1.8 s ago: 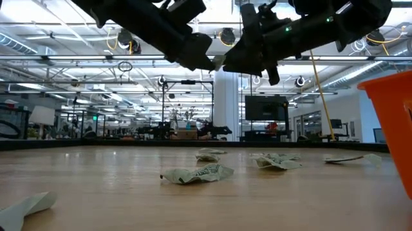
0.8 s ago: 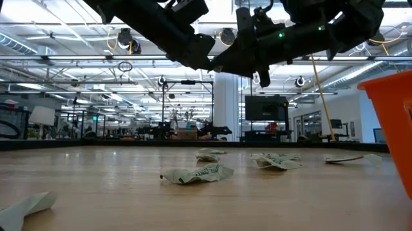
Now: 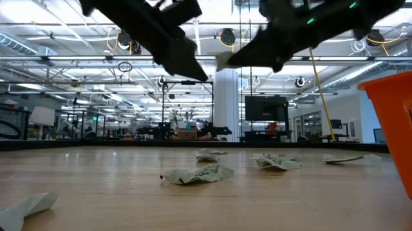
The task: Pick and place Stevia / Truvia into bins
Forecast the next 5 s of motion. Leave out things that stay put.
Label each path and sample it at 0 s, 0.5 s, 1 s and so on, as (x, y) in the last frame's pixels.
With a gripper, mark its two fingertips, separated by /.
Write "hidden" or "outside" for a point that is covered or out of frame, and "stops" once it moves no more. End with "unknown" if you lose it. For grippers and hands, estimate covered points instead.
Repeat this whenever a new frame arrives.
pale green sweetener packet: (226, 61) (398, 37) hidden hidden hidden hidden hidden hidden hidden hidden hidden
orange plastic bin: (393, 122) (394, 121) (397, 113) stops
robot's left gripper: (202, 75)/(207, 79) (174, 46)/(167, 34) (41, 61)/(14, 33) outside outside outside outside outside (3, 156)/outside (68, 152)/(67, 152) (140, 122)/(140, 122)
robot's right gripper: (232, 61)/(232, 61) outside outside outside (373, 1)/(344, 14) (327, 25)/(308, 31) (300, 37)/(285, 40) (300, 37)/(285, 40) (266, 46)/(256, 52) (251, 81)/(237, 84) (251, 83)/(231, 81)

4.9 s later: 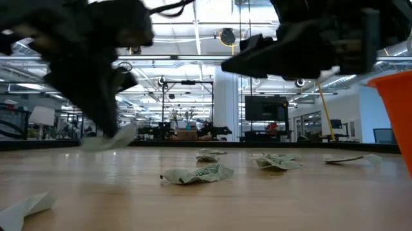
pale green sweetener packet: (110, 140) (163, 109) (195, 90) (196, 89) (197, 157) (198, 157) (198, 156) (226, 127) (362, 10) (406, 64) hidden
pale green sweetener packet: (277, 163) (277, 163) (277, 163) (277, 163) (277, 163) (277, 163) (266, 163) stops
robot's left gripper: (116, 134)/(116, 134) (189, 91)/(189, 91) (197, 81)/(197, 81) (200, 78)/(200, 78) (212, 72)/(210, 69) (189, 41)/(186, 37) (182, 30)/(180, 25) (179, 35)/(177, 32) (166, 46)/(164, 42) (95, 4)/outside (54, 94)/outside
robot's right gripper: (249, 69)/(231, 71) (225, 80)/(206, 71) (219, 83)/(204, 75) (224, 90)/(215, 86) (220, 103)/(220, 103) (235, 131)/(222, 125) (222, 160)/(212, 150) (223, 148)/(223, 148) outside outside outside

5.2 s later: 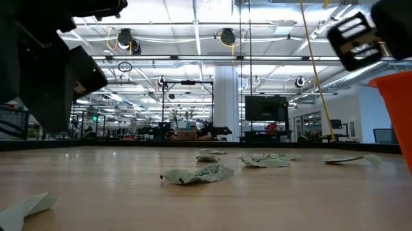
pale green sweetener packet: (23, 210) (23, 210) (66, 173) (136, 112) (196, 63) (209, 61) (216, 55) (218, 54) (239, 58) (309, 42) hidden
robot's left gripper: (54, 127)/outside (87, 128)/outside (75, 211)/outside (115, 182)/(112, 182) (202, 46)/(202, 47) (210, 58)/(210, 58) (216, 49)/(216, 49) (219, 39)/(220, 39) (218, 43)/(222, 44) (207, 73)/(212, 72) (205, 117)/(210, 116)
robot's right gripper: outside (332, 63)/(312, 66) (328, 64)/(310, 67) (321, 65)/(304, 69) (249, 61)/(251, 71) (229, 50)/(232, 59) (217, 47)/(219, 58) (217, 56)/(218, 59) (232, 80)/(232, 80) (361, 43)/(361, 43) outside

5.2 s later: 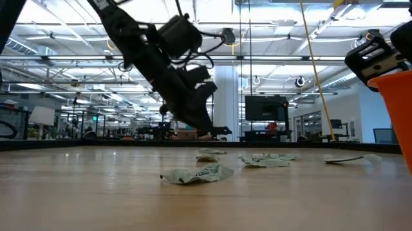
pale green sweetener packet: (212, 151) (212, 151) (217, 135) (223, 119) (230, 84) (234, 42) (237, 43) (245, 47) hidden hidden hidden
robot's left gripper: (206, 131)/(212, 131) (206, 148)/(213, 147) (205, 150)/(211, 149) (209, 149)/(209, 149) (241, 78)/(241, 78) (241, 55)/(241, 54) (242, 56)/(242, 56) (244, 57)/(245, 51) (211, 98)/(209, 91) (209, 98)/(209, 95) (202, 125)/(200, 125)
robot's right gripper: outside outside outside (396, 75)/(374, 80) (276, 89)/(272, 86) (243, 43)/(239, 43) (240, 40)/(240, 40) (247, 46)/(247, 46) outside outside outside

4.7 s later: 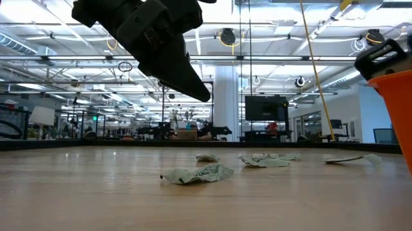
pale green sweetener packet: (207, 158) (208, 158) (209, 158) (210, 158) (222, 136) (234, 114) (250, 89) (259, 75) (256, 78) (289, 75) hidden
orange plastic bin: (398, 111) (397, 115) (395, 118) (393, 122) stops
robot's left gripper: (208, 99)/(207, 97) (201, 138)/(199, 140) (207, 150)/(203, 156) (207, 156)/(204, 163) (210, 155)/(210, 155) (227, 97)/(227, 97) (247, 61)/(247, 61) (250, 53)/(250, 53) (248, 58)/(248, 58) (244, 66)/(245, 63) (234, 84)/(236, 82)
robot's right gripper: outside outside/(388, 89) (399, 81)/(367, 86) (400, 81)/(368, 86) (337, 89)/(319, 89) (271, 94)/(264, 92) (253, 72)/(247, 72) (259, 81)/(252, 81) (256, 82)/(256, 82) (279, 98)/(279, 98) outside

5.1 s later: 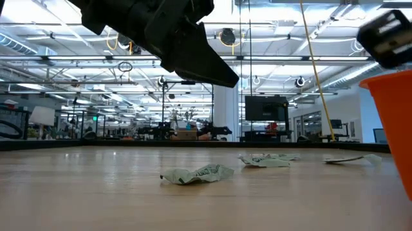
pale green sweetener packet: (198, 174) (198, 174) (198, 174) (199, 173) (213, 136) (234, 74) (240, 65) (239, 67) (237, 68) (237, 69) (243, 66)
orange plastic bin: (394, 122) (402, 99) stops
robot's left gripper: (234, 84)/(236, 81) (208, 100)/(203, 93) (210, 117)/(203, 113) (212, 170)/(203, 172) (216, 161)/(216, 162) (235, 72)/(235, 72) (241, 63)/(242, 63) (247, 52)/(248, 52) (238, 62)/(238, 62) (239, 58)/(239, 58) (247, 49)/(249, 49)
robot's right gripper: outside outside outside/(411, 32) (407, 24)/(376, 36) (296, 45)/(292, 51) (268, 65)/(269, 74) (261, 59)/(262, 68) (243, 52)/(243, 62) (245, 51)/(245, 62) (242, 65)/(244, 74) (243, 64)/(243, 64)

